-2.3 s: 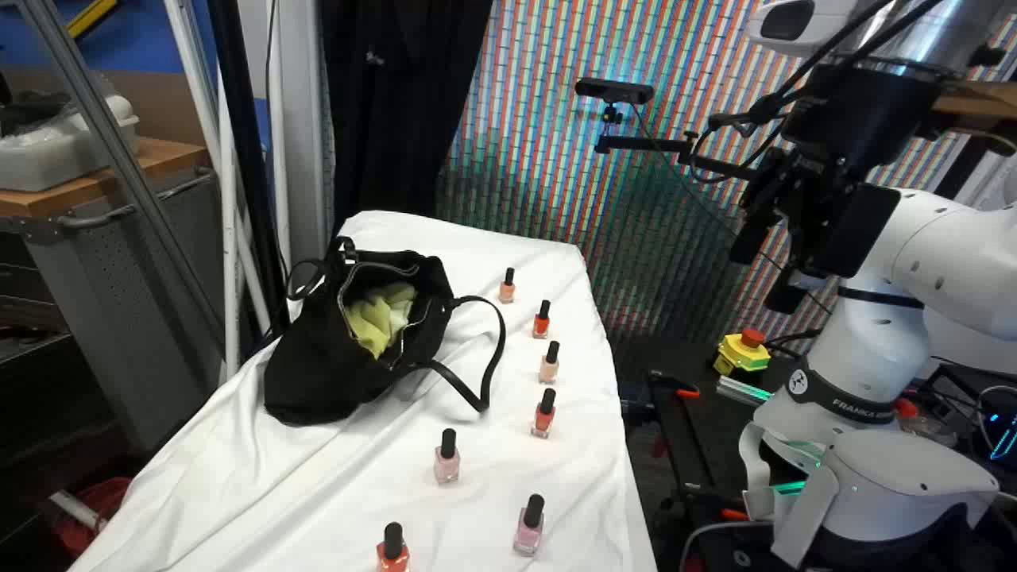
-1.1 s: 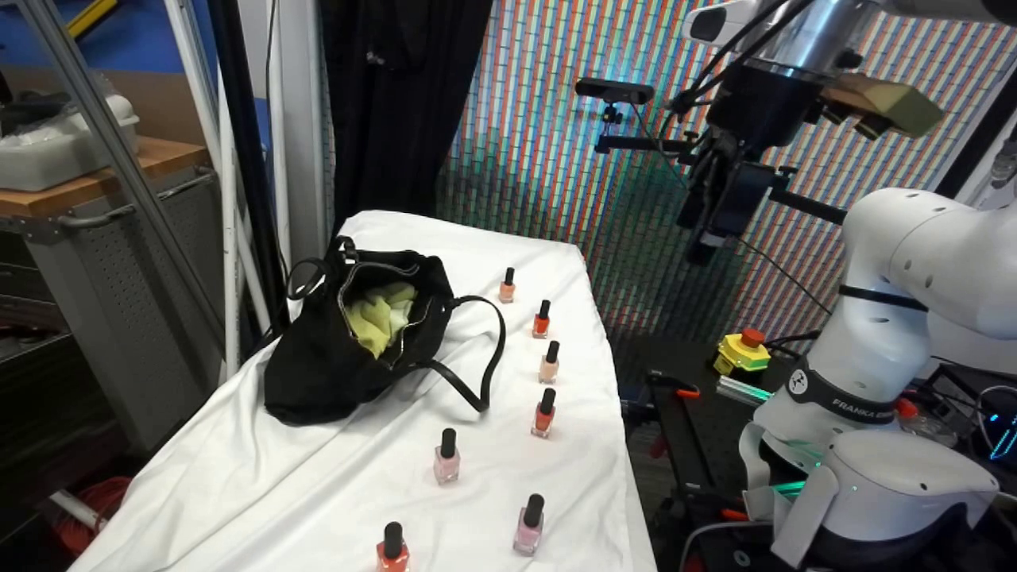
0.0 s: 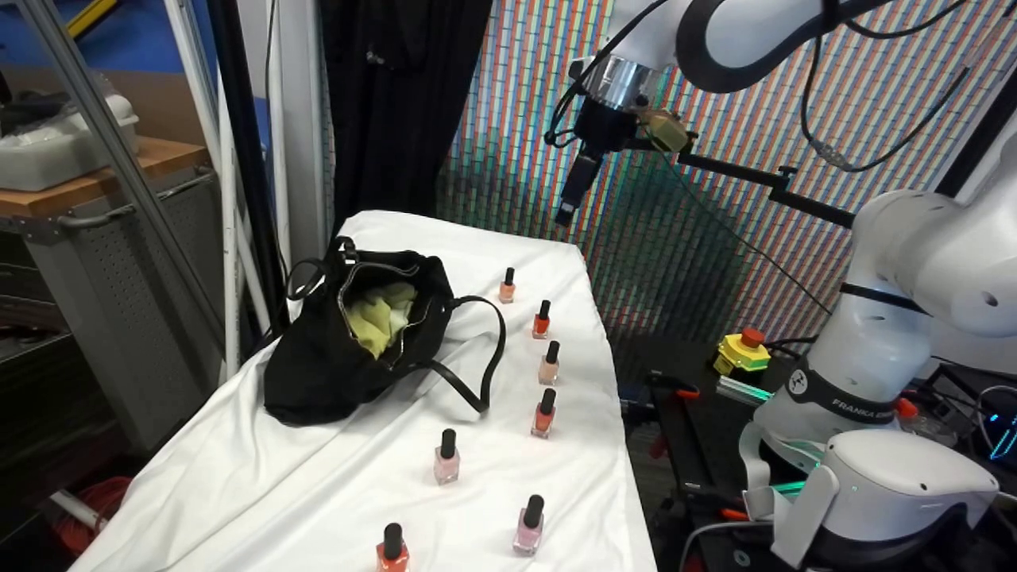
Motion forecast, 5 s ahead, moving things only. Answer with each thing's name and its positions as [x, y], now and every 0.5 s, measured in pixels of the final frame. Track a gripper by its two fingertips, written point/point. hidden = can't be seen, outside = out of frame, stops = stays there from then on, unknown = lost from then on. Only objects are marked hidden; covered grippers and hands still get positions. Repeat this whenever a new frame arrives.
gripper: [571, 205]/[561, 223] [548, 218]/[532, 234] [547, 231]/[524, 242] [544, 248]/[514, 257] [539, 260]/[504, 265] [536, 270]/[499, 273] [533, 277]/[497, 281] [533, 282]/[498, 287] [534, 288]/[499, 294] stops

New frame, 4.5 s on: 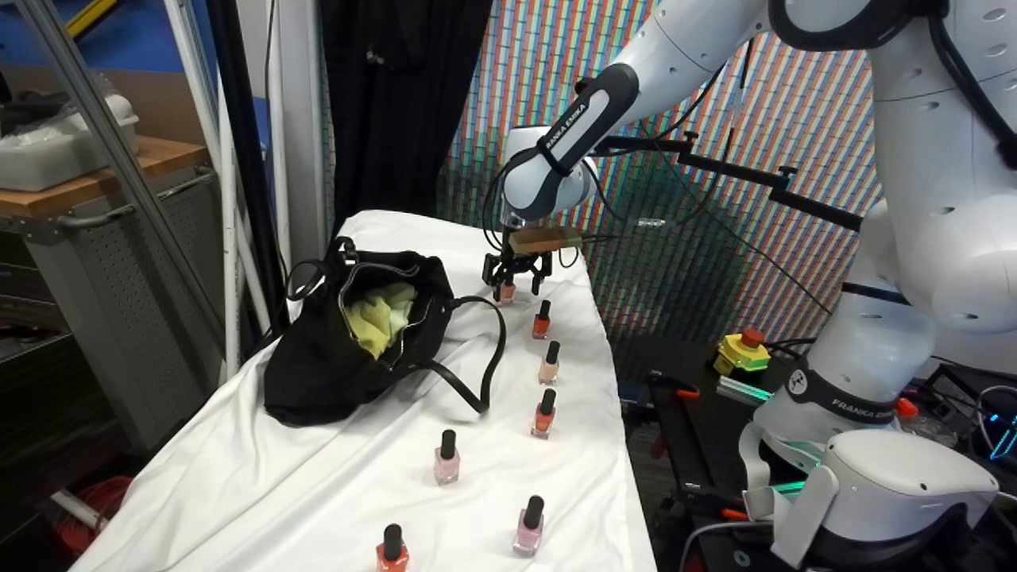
peach nail polish bottle: [507, 286] [507, 286] [507, 286] [507, 286] [507, 286] [507, 286] [507, 286] [507, 286] [508, 286] [511, 283] [509, 260]
gripper: [534, 293]/[499, 300] [533, 294]/[498, 301] [528, 286]/[493, 292] [527, 285]/[492, 291] [528, 291]/[494, 297] [527, 290]/[493, 297] [526, 289]/[492, 296] [523, 292]/[495, 298] [516, 296]/[501, 299] [517, 296]/[503, 300] [516, 270]/[504, 277]

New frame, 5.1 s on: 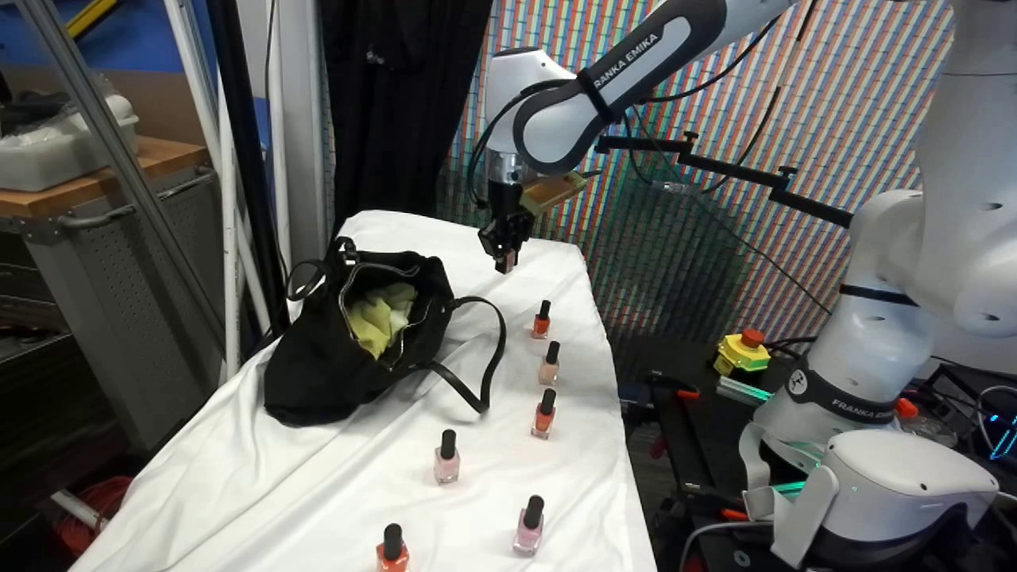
peach nail polish bottle: [508, 253] [475, 259] [432, 281] [398, 302] [386, 338] [383, 346] stops
gripper: [513, 262]/[501, 270] [481, 263]/[469, 274] [435, 289]/[422, 302] [404, 306]/[388, 318] [395, 301]/[370, 318] [418, 285]/[378, 310] [481, 278]/[451, 305] [548, 260]/[519, 281] [578, 272]/[545, 286] [594, 296]/[557, 307] [594, 310]/[553, 318]

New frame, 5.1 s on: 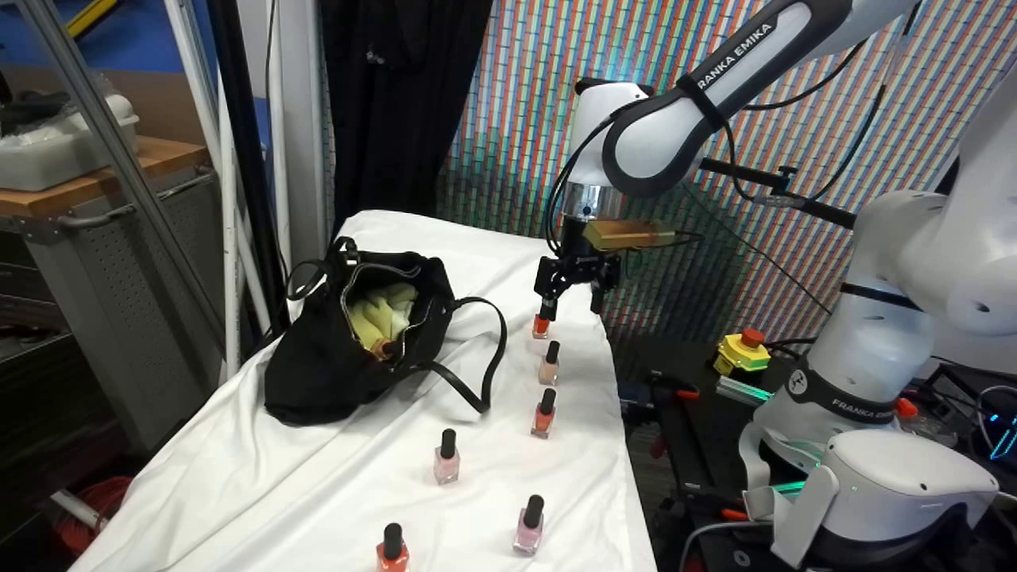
gripper: [593, 311]/[552, 318] [592, 319]/[549, 324] [591, 327]/[547, 330] [582, 330]/[539, 330] [576, 333]/[533, 332] [572, 336]/[530, 335] [565, 330]/[523, 329] stops

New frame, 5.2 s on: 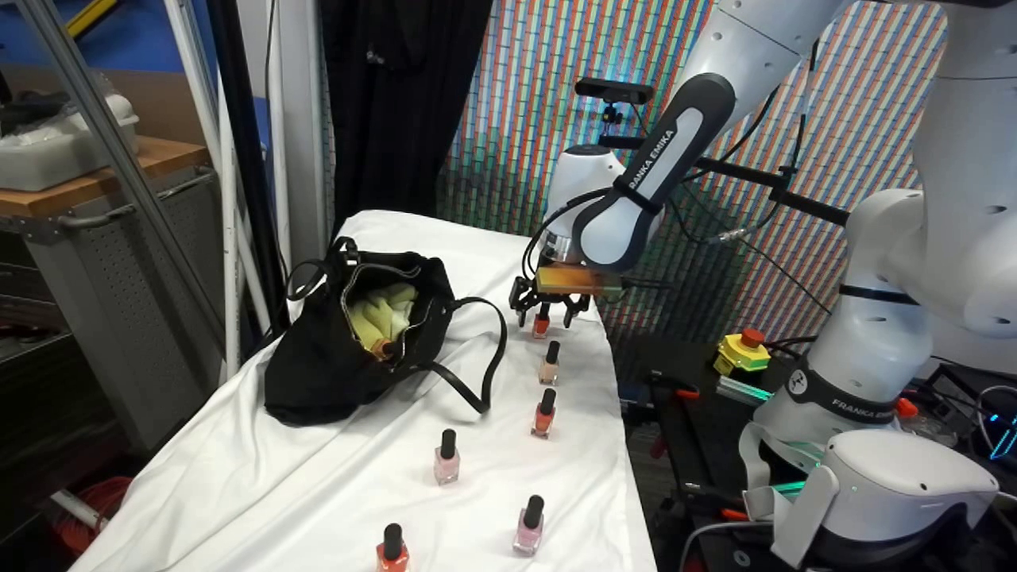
red nail polish bottle: [542, 321] [542, 321] [542, 321] [542, 321] [543, 321] [540, 305] [536, 286] [491, 265] [447, 273] [416, 281] [393, 286]
gripper: [564, 324]/[523, 324] [562, 323]/[521, 323] [562, 325]/[521, 325] [559, 327]/[524, 327] [550, 330]/[533, 330] [552, 329]/[535, 331] [541, 291]/[525, 297] [496, 264]/[478, 271] [449, 273]/[430, 282] [417, 284]/[399, 294] [399, 285]/[381, 295]

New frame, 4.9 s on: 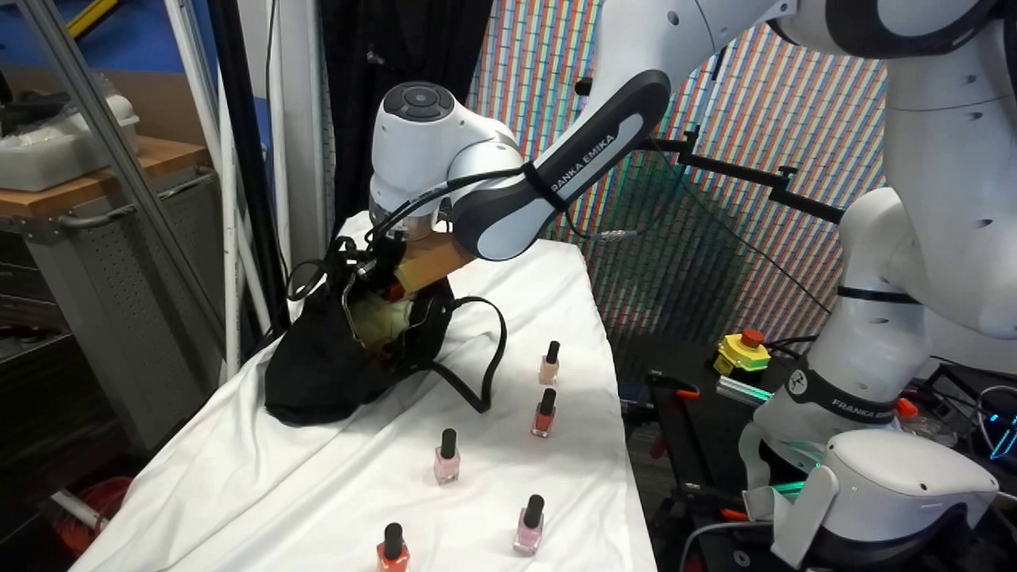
red nail polish bottle: [394, 286] [387, 291] [402, 316] stops
gripper: [400, 285]/[382, 295] [399, 282]/[375, 295] [418, 273]/[378, 298] [473, 278]/[441, 307] [536, 292]/[514, 325] [566, 311]/[554, 348] [571, 321]/[567, 359] [566, 337]/[565, 373] [563, 346]/[566, 381] [552, 348]/[557, 382] [546, 352]/[549, 385]

